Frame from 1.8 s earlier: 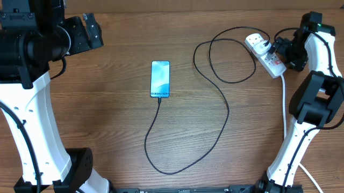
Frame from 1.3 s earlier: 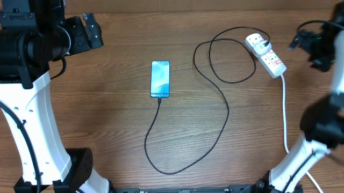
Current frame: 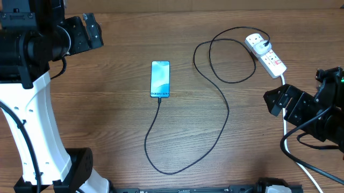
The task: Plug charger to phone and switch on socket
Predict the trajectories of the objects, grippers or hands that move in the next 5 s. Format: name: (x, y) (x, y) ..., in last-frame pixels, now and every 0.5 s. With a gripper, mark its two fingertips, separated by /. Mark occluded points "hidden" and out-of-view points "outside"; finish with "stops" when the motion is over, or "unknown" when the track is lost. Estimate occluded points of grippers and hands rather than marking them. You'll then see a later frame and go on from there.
robot's right gripper: (266, 96)/(296, 112) (265, 94)/(294, 110) (263, 96)/(293, 109) (259, 100)/(290, 106) (240, 114)/(267, 111) (235, 119)/(261, 110) (232, 115)/(258, 105) (231, 115)/(258, 104) (240, 110)/(269, 105) (243, 109)/(272, 105) (243, 109)/(272, 105)

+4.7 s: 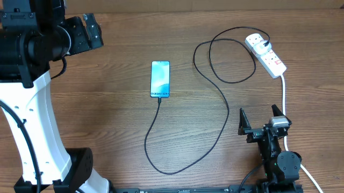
robot's left gripper: (61, 43)/(97, 32) (61, 43)/(97, 32) (61, 43)/(97, 32) (61, 43)/(97, 32) (61, 43)/(97, 32) (59, 45)/(95, 34) (61, 82)/(98, 73) (63, 117)/(100, 111) (76, 121)/(110, 119) (92, 113)/(123, 117) (95, 114)/(125, 117)

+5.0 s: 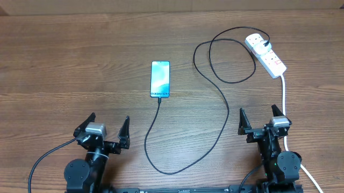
robot's left gripper: (95, 114)/(125, 117) (83, 111)/(113, 109) (80, 116)/(109, 111) stops

